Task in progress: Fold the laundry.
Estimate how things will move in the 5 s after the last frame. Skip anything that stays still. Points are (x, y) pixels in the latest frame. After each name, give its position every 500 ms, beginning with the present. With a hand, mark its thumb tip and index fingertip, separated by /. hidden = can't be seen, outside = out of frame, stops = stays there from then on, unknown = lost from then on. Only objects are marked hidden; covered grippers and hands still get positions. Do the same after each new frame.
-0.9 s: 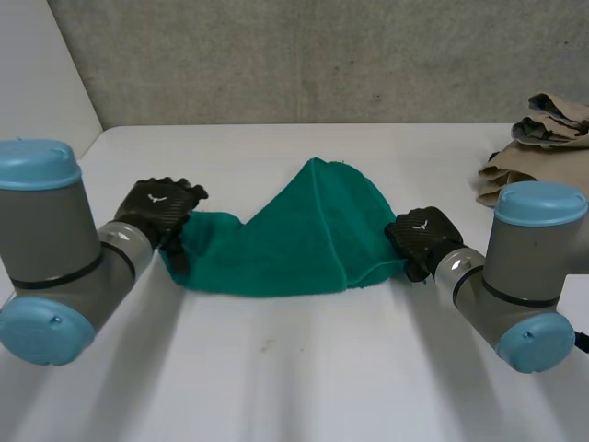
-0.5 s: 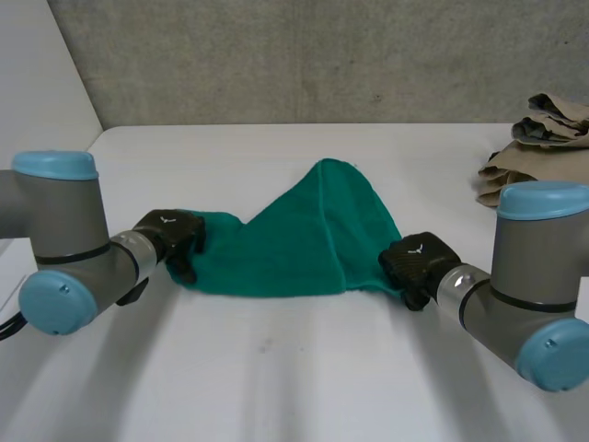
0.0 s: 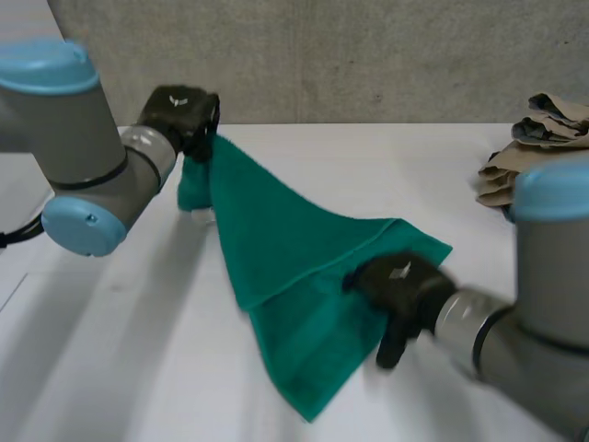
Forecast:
green towel: (304, 272) (274, 230) (285, 184) (320, 241) (341, 291) (332, 285) (280, 184) (292, 176) (312, 214) (311, 230) (314, 227)
left robot hand: (202, 158)/(213, 136) (216, 87)/(226, 57) (195, 140)/(208, 118) (195, 219)/(217, 169) (174, 278)/(199, 222) (162, 242)/(182, 206) (138, 122)/(153, 93) (174, 182)/(191, 154) (175, 249)/(198, 210) (140, 266)/(170, 211) (155, 268)/(185, 214)
right robot hand: (387, 364)/(348, 287) (351, 245)/(330, 177) (417, 194)/(397, 160) (441, 275)/(404, 227) (392, 300)/(347, 243) (344, 257)/(298, 201) (369, 129)/(342, 91) (404, 183)/(388, 159) (424, 245)/(402, 211) (446, 245)/(416, 198) (469, 220)/(447, 192)

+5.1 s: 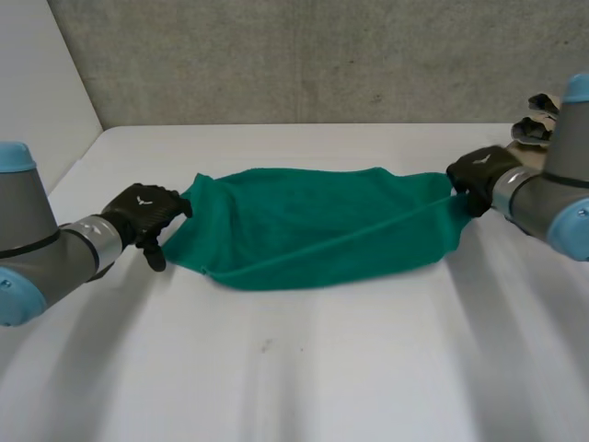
green towel: (315, 226) (330, 220) (333, 222) (334, 223) (335, 223) (324, 192) (304, 131) (313, 128) (311, 121) (306, 216) (308, 215)
left robot hand: (159, 268)/(190, 215) (192, 271)/(217, 235) (207, 265)/(229, 239) (207, 265)/(231, 237) (215, 271)/(239, 239) (176, 192)/(196, 164) (78, 41)/(92, 19) (132, 17)/(145, 10) (142, 135)/(155, 113) (159, 243)/(173, 222) (138, 262)/(149, 239)
right robot hand: (475, 213)/(456, 191) (499, 205)/(485, 182) (495, 223)/(481, 199) (497, 227)/(482, 203) (499, 231)/(483, 207) (530, 177)/(518, 149) (583, 67)/(576, 34) (517, 24)/(506, 12) (488, 139)/(475, 121) (479, 250)/(460, 220) (493, 249)/(478, 225)

